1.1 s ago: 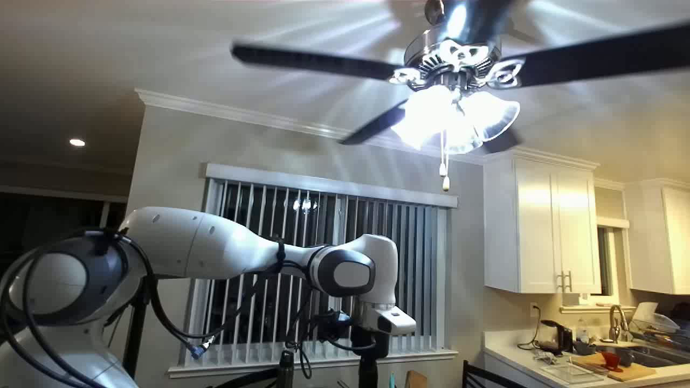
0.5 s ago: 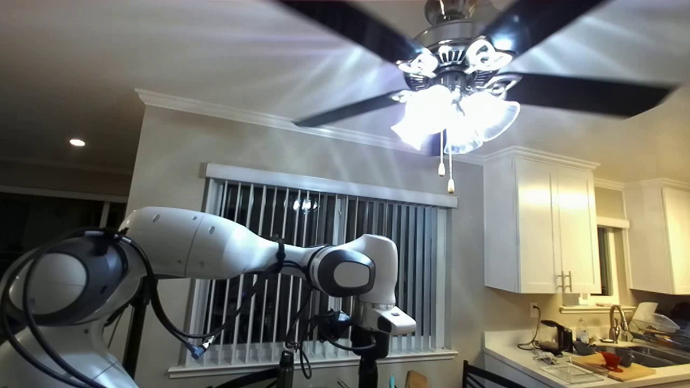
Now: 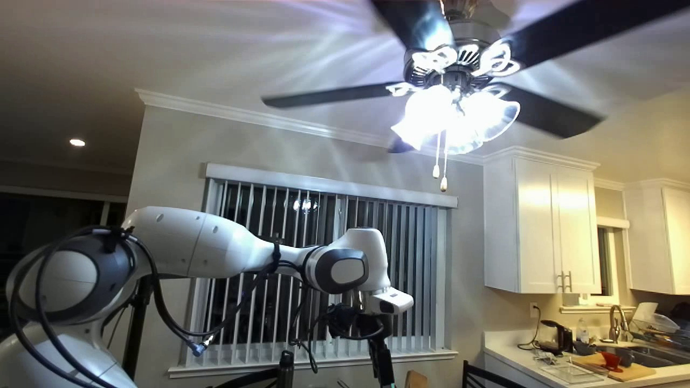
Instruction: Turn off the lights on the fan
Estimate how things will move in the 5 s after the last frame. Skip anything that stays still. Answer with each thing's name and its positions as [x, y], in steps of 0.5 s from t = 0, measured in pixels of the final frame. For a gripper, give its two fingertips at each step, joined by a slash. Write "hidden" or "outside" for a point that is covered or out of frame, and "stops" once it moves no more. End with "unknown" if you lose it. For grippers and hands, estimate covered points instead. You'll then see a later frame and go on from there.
gripper: outside/[379, 379] [414, 355]/[398, 340] [421, 292]/[403, 287] [421, 257]/[402, 256] [421, 258]/[403, 257] [442, 245]/[423, 244] [454, 222]/[434, 224] [451, 194]/[432, 197] [453, 173]/[435, 177] [456, 176]/[438, 182] [460, 175]/[444, 180]

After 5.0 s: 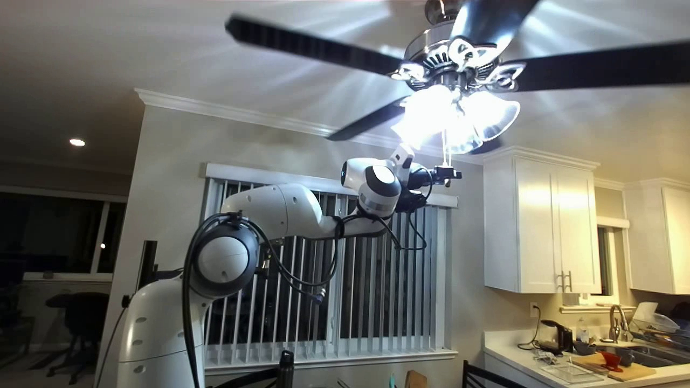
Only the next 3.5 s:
gripper: [460, 175]/[444, 180] [462, 174]/[455, 177] [461, 176]/[460, 176] [464, 179]/[462, 180] [462, 180]/[460, 181] [467, 185]/[458, 189] [474, 203]/[457, 209] [475, 207]/[457, 213]

